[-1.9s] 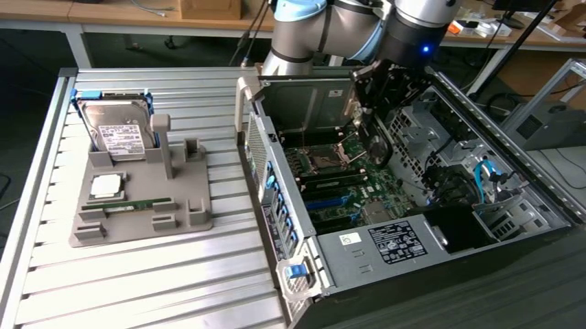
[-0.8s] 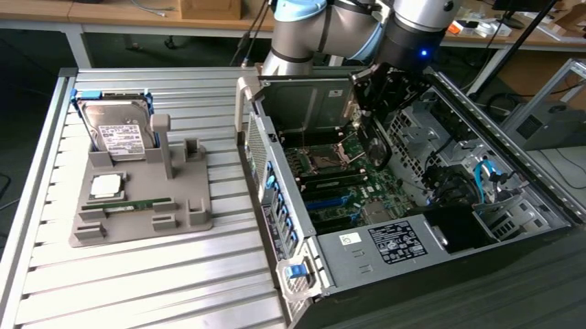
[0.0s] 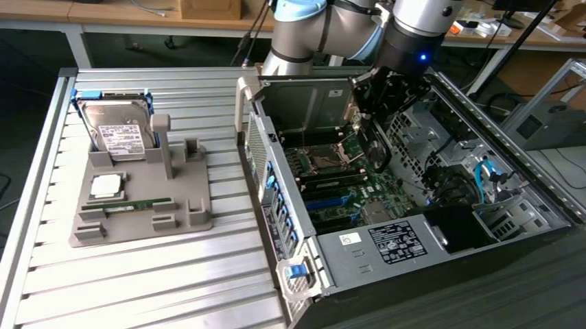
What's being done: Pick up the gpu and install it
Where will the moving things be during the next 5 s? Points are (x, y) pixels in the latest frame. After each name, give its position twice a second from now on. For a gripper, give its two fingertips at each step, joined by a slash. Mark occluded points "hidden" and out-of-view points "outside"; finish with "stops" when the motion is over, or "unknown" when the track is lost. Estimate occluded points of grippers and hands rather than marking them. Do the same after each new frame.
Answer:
graphics card: (368, 138) (368, 140) (368, 141) (368, 143) (368, 144) (368, 146) (367, 147) (367, 149) stops
gripper: (374, 126)/(366, 127) (375, 128)/(366, 128) (375, 129)/(366, 130) (375, 131)/(366, 132) (375, 133)/(366, 133) (375, 134)/(366, 134) (374, 136)/(366, 136) (374, 137)/(366, 137) stops

